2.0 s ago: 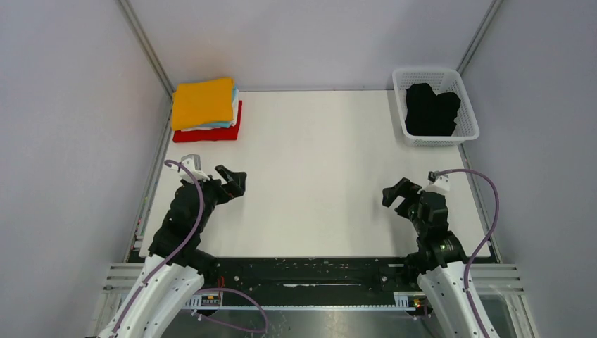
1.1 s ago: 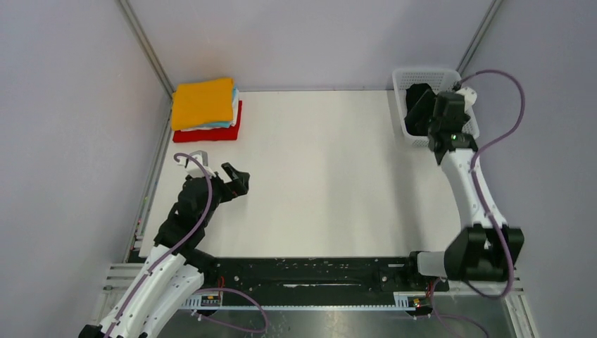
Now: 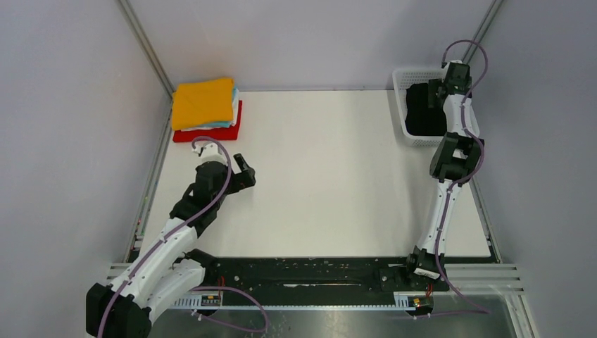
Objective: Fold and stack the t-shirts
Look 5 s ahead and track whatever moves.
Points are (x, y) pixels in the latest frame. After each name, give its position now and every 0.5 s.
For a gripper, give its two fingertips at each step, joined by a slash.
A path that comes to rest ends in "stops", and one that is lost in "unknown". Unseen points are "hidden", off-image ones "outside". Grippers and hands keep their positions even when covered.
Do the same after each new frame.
black t-shirt: (431, 111) (432, 111) (432, 112) (404, 127) (361, 151) (318, 174) (312, 216) (319, 215) (317, 216) (312, 208) (303, 190)
robot's left gripper: (227, 177)/(252, 170) (234, 173)/(259, 166) (230, 165)/(255, 157) (222, 166)/(247, 158) (212, 173)/(234, 163) (214, 183)/(236, 171) (225, 190)/(247, 178) (239, 225)/(260, 215) (262, 217)/(264, 217) (257, 201)/(258, 201) (238, 146)/(239, 146)
robot's right gripper: (435, 104)/(460, 102) (434, 104)/(453, 92) (442, 101)/(443, 101) (447, 59)/(447, 59) outside (323, 54)/(324, 54) (394, 153)/(395, 153) (379, 169)/(405, 173) (347, 181)/(368, 177) (361, 181)/(361, 181) (389, 141)/(389, 141)

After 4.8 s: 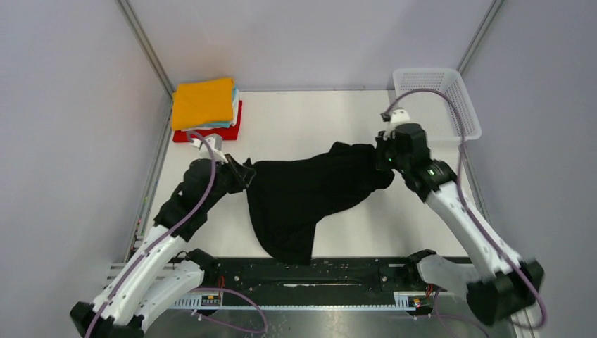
black t-shirt: (306, 191) (299, 189) (292, 187) (286, 185) (283, 183) (283, 183) (284, 183) (286, 183) (283, 180) stops
robot's left gripper: (252, 170)/(253, 170) (216, 144)/(217, 145) (237, 133)/(238, 133) (214, 153)/(238, 140) (238, 215)/(261, 204) (238, 242)/(260, 231) (234, 254)/(258, 245) (257, 235)/(258, 234) (247, 218)/(247, 218) (235, 215)/(236, 214) (229, 207)/(230, 207)
robot's right gripper: (374, 153)/(374, 153) (406, 153)/(406, 153) (378, 164)/(383, 164) (369, 159)/(395, 164) (364, 176)/(385, 182) (367, 185)/(389, 192) (372, 182)/(393, 190) (376, 182)/(395, 191) (370, 176)/(385, 183) (371, 169)/(386, 171) (367, 180)/(380, 176)

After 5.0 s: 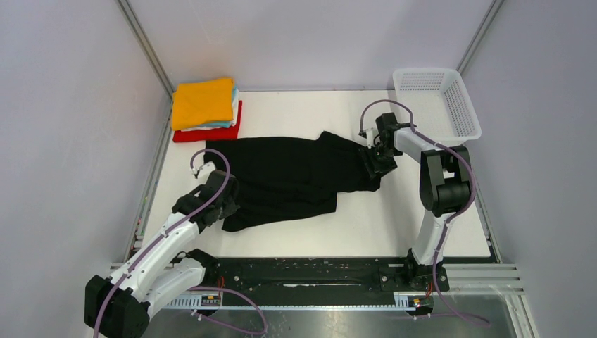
black t-shirt: (284, 178) (284, 178) (284, 177) (284, 176) (281, 175) (290, 159) (311, 155) (318, 178) (313, 205) stops
robot's left gripper: (230, 207)/(230, 207) (230, 205)/(230, 205) (230, 204)/(230, 203) (229, 203)/(229, 202) (229, 200)/(229, 200) (220, 162)/(221, 162) (136, 102)/(137, 102) (171, 127)/(172, 126) (200, 181)/(224, 168) (220, 179)/(242, 165) (245, 194)/(267, 182)
robot's right gripper: (367, 180)/(380, 176) (367, 184)/(378, 179) (374, 185)/(382, 179) (378, 186)/(378, 186) (375, 167)/(375, 167) (385, 130)/(385, 130) (479, 82)/(479, 82) (482, 90)/(482, 90) (380, 153)/(406, 151) (358, 159)/(382, 160) (341, 197)/(363, 202)

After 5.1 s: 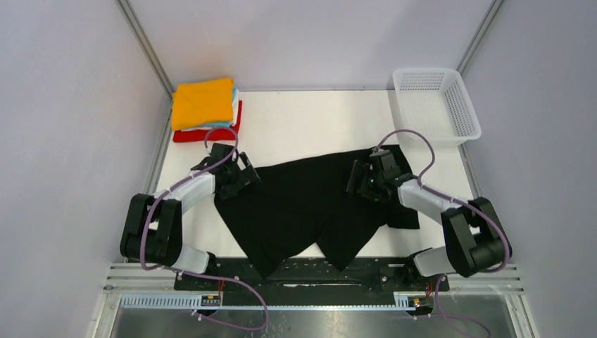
black t-shirt: (315, 203) (318, 197) (319, 194) (319, 194) (319, 194) (319, 194) (319, 193) (308, 189) (331, 166) (366, 200) (332, 214)
robot's left gripper: (237, 193)/(258, 179) (200, 187)/(218, 169) (207, 197)/(220, 182) (219, 186)/(219, 185) (217, 184)/(218, 183) (216, 186)/(217, 186) (216, 187)/(216, 187) (218, 166)/(219, 165) (193, 122)/(194, 121) (137, 137)/(137, 138) (179, 107)/(180, 107)
robot's right gripper: (345, 188)/(367, 195) (353, 171)/(373, 182) (358, 165)/(378, 175) (367, 175)/(389, 185) (350, 221)/(374, 220) (346, 249)/(367, 243) (359, 243)/(359, 243) (380, 183)/(380, 183) (451, 122)/(451, 122) outside (512, 83)/(512, 83)

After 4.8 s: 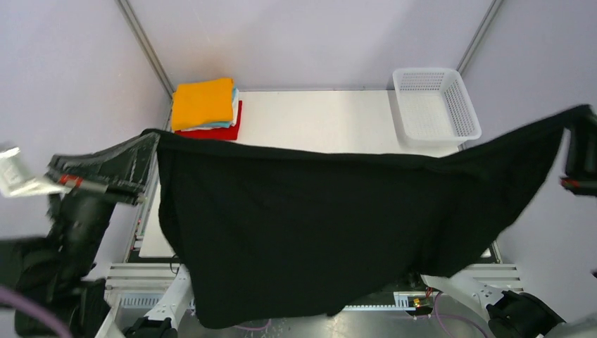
black t-shirt: (336, 218) (322, 203) (314, 191) (312, 187) (312, 188) (312, 188) (312, 188) (311, 186) (310, 183) stops
robot's left gripper: (155, 125)/(155, 125) (219, 125)/(220, 125) (238, 124)/(238, 124) (232, 105)/(251, 92) (251, 125)/(272, 115) (254, 169)/(275, 159) (254, 171)/(275, 161) (253, 172)/(274, 162) (251, 171)/(272, 161) (248, 183)/(269, 171) (250, 174)/(270, 161)
robot's right gripper: (572, 101)/(572, 101) (429, 83)/(429, 83) (388, 93)/(388, 93) (362, 84)/(386, 82) (350, 118)/(374, 121) (333, 115)/(352, 126) (330, 114)/(346, 128) (317, 90)/(332, 104) (325, 113)/(346, 121) (345, 179)/(367, 187) (347, 174)/(369, 182)

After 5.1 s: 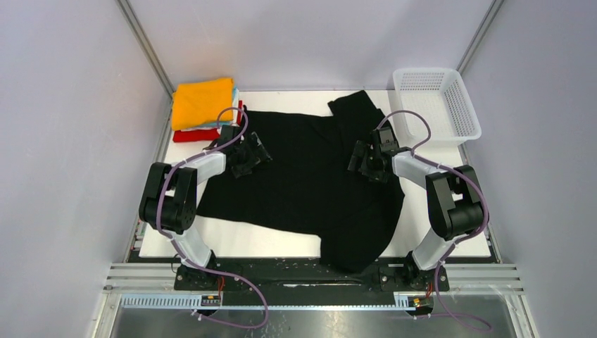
robot's left gripper: (251, 171)/(271, 159) (253, 166)/(272, 153) (226, 159)/(247, 145) (210, 200)/(230, 182) (199, 217)/(212, 200) (206, 199)/(209, 195) (207, 202)/(208, 201) (204, 207)/(204, 206) (204, 207)/(205, 207) (203, 211)/(204, 210) (202, 217)/(202, 216)
robot's right gripper: (348, 170)/(370, 178) (352, 162)/(374, 170) (356, 155)/(378, 162) (353, 177)/(375, 182) (357, 183)/(379, 188) (358, 184)/(380, 190) (356, 190)/(378, 195) (342, 255)/(362, 243) (339, 271)/(354, 258) (351, 266)/(351, 266) (369, 275)/(369, 275)

